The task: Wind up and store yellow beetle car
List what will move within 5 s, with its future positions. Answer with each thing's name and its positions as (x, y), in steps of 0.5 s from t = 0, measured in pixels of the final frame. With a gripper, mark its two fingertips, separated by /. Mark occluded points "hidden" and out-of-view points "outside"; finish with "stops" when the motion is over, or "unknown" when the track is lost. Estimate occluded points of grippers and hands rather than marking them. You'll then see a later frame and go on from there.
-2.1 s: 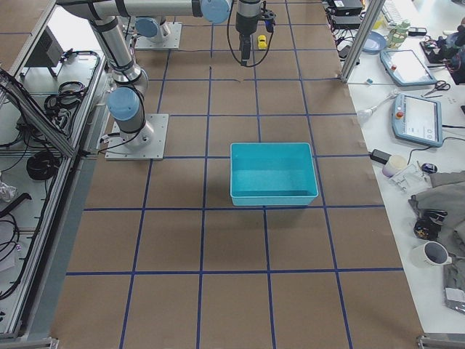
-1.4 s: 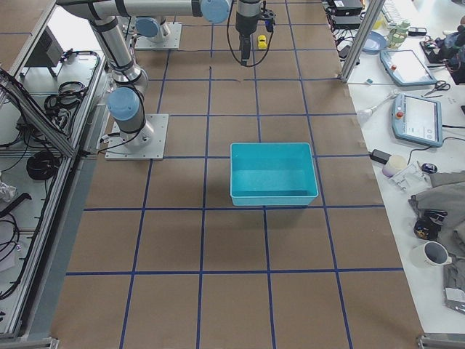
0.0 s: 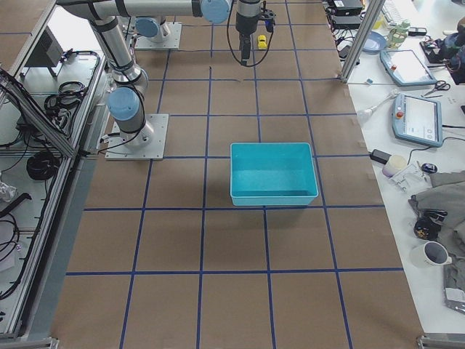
robot's left gripper: outside outside outside outside (253, 5)/(251, 14) (258, 13)/(253, 22) (265, 13)/(255, 22) (266, 20)/(252, 25) (271, 32)/(256, 33) (272, 36)/(257, 36) (272, 37)/(258, 37)

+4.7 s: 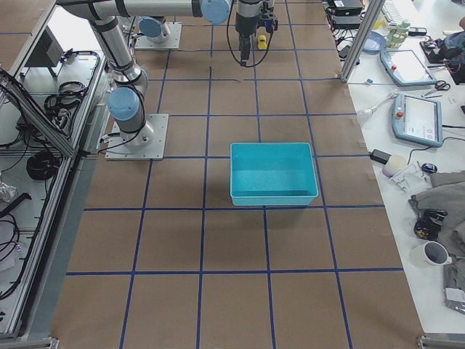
yellow beetle toy car: (262, 42) (262, 42) (262, 42) (262, 42) (262, 42) (263, 42) (263, 39) (262, 34) (262, 31) stops
robot's left gripper: (272, 37)/(257, 36) (272, 38)/(258, 38) (273, 42)/(259, 41) (272, 41)/(259, 40) (270, 41)/(259, 41) (269, 41)/(262, 41) (268, 40)/(262, 40) (267, 34)/(260, 34) (266, 31)/(259, 30) stops

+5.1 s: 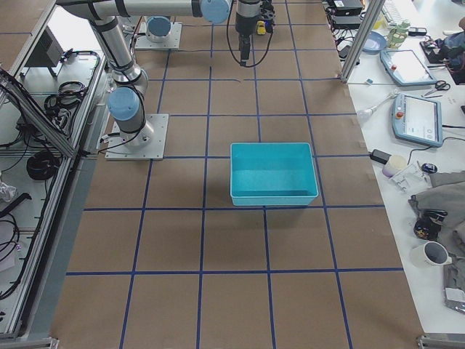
yellow beetle toy car: (261, 28) (263, 49) (268, 88) (274, 138) (275, 140) (275, 140) (275, 140) (275, 140) (275, 140) (276, 134) (278, 126)
robot's left gripper: (266, 27)/(259, 27) (270, 25)/(256, 25) (271, 25)/(258, 26) (272, 17)/(260, 22) outside/(257, 0) outside outside stops
robot's right gripper: (242, 52)/(243, 66) (242, 52)/(243, 66) (242, 52)/(243, 66) (242, 53)/(244, 68) (247, 61)/(254, 75) (255, 82)/(272, 92) (266, 113)/(285, 120) (272, 128)/(291, 132) (271, 137)/(290, 141) (269, 139)/(287, 144) (271, 140)/(280, 143)

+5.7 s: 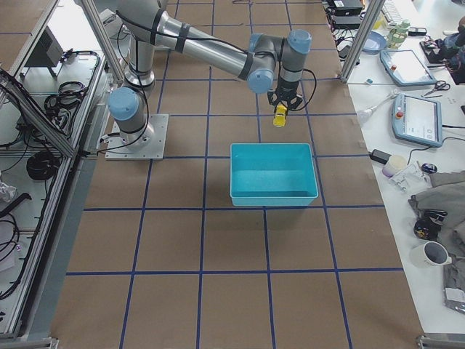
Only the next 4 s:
yellow beetle toy car: (280, 116) (281, 126) (282, 154) (277, 165) (271, 171) (267, 175) stops
robot's right gripper: (276, 113)/(286, 116) (276, 122)/(287, 125) (276, 152)/(286, 155) (270, 166)/(280, 168) (266, 163)/(285, 168) (262, 140)/(282, 151) (264, 108)/(270, 124) (267, 73)/(264, 87) (257, 56)/(253, 70)

